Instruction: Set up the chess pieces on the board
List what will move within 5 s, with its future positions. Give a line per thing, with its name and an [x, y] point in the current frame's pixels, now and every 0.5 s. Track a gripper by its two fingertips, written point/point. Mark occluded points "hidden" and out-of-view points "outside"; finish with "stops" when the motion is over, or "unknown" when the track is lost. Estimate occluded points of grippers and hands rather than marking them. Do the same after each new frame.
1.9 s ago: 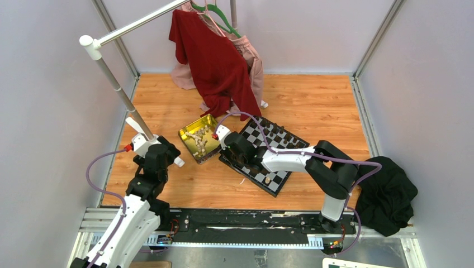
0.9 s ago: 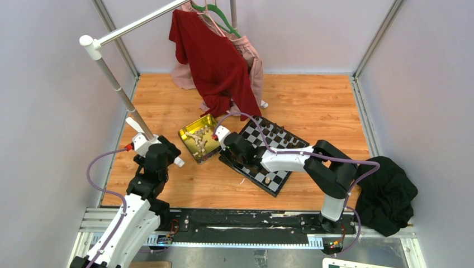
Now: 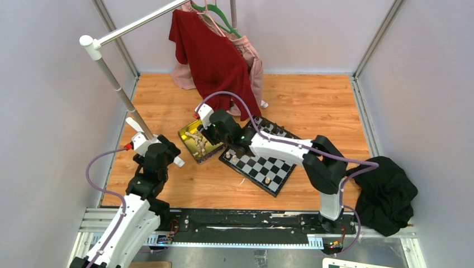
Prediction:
right gripper: [207, 141]/[212, 136] [208, 131]/[213, 127] [206, 130]/[211, 126] [205, 131]/[210, 127] [205, 132]/[210, 128] [206, 133]/[210, 129] [212, 132]/[216, 128] [224, 131]/[228, 127] [231, 144]/[235, 140] [231, 149]/[235, 145] [231, 151]/[234, 147]

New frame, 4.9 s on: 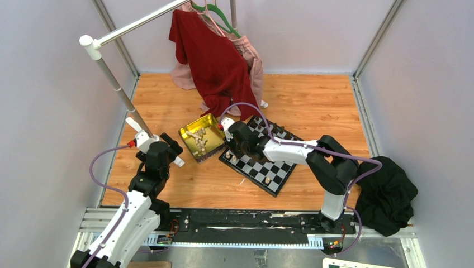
right gripper: [232, 152]/[236, 148] [223, 144]/[228, 140] [215, 137]/[220, 132] [206, 131]/[211, 127] [198, 134]/[203, 130] [198, 136]/[203, 132] [199, 135]/[203, 131] [199, 133]/[203, 130] stops

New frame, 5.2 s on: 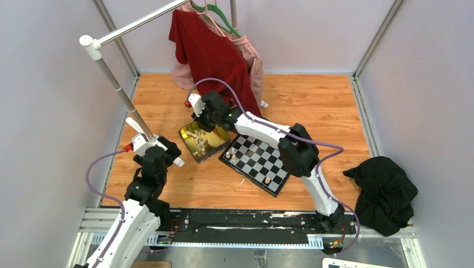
right gripper: [202, 130]/[206, 127] [223, 146]/[226, 142] [238, 159]/[242, 155] [239, 163]/[243, 159] [238, 164]/[242, 160] [237, 163]/[242, 159] [237, 162]/[242, 158] [230, 153]/[235, 149] [204, 144]/[209, 140] stops

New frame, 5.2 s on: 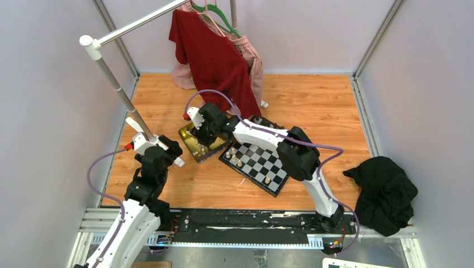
right gripper: [201, 145]/[207, 141] [202, 146]/[206, 142] [202, 145]/[206, 141] [203, 143]/[206, 139] [218, 148]/[221, 144] [236, 155]/[240, 152] [248, 161]/[251, 158] [247, 166]/[250, 162] [245, 167]/[248, 164] [244, 168]/[249, 164] [238, 166]/[243, 162]

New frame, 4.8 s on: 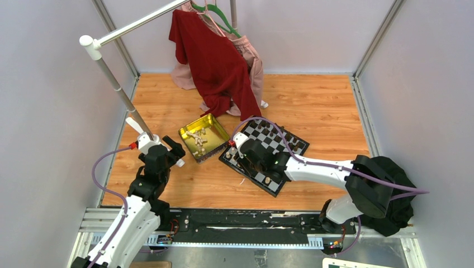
right gripper: [244, 168]/[249, 164] [227, 162]/[232, 158] [211, 156]/[216, 152] [197, 151]/[202, 147] [197, 149]/[202, 144] [198, 147]/[201, 143] [198, 146]/[202, 142] [203, 142]/[206, 138] [226, 145]/[230, 141] [249, 156]/[253, 152] [256, 169]/[260, 165]

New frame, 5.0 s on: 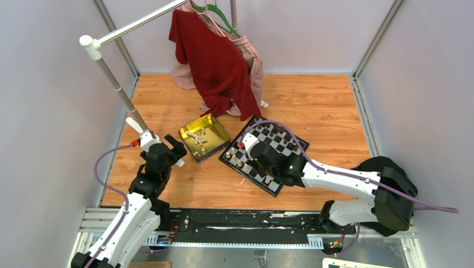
right gripper: [256, 170]/[260, 166] [257, 175]/[261, 172] [258, 176]/[261, 172] [258, 176]/[261, 172] [257, 176]/[262, 172] [255, 176]/[261, 172] [243, 168]/[249, 164] [219, 152]/[225, 148] [203, 140]/[209, 136] [201, 142]/[208, 138] [201, 144]/[207, 140]

